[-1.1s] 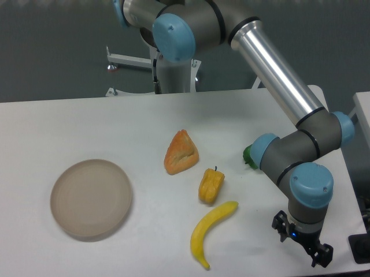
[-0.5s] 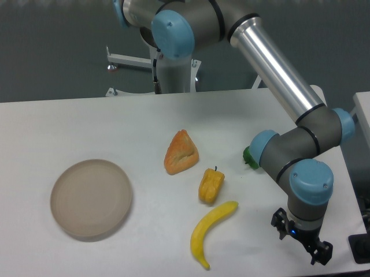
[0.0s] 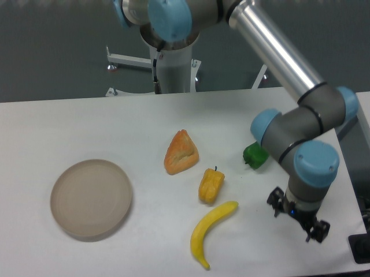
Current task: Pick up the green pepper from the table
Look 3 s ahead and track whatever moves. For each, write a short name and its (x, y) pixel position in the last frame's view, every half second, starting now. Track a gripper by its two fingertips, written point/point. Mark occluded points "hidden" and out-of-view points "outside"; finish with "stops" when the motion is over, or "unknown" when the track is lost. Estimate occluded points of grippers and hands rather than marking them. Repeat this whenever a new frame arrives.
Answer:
gripper: (307, 241)/(278, 218) (308, 192)/(280, 171) (297, 159)/(273, 138) (287, 156)/(264, 135) (280, 157)/(257, 137) (275, 155)/(253, 136) (272, 159)/(249, 141)

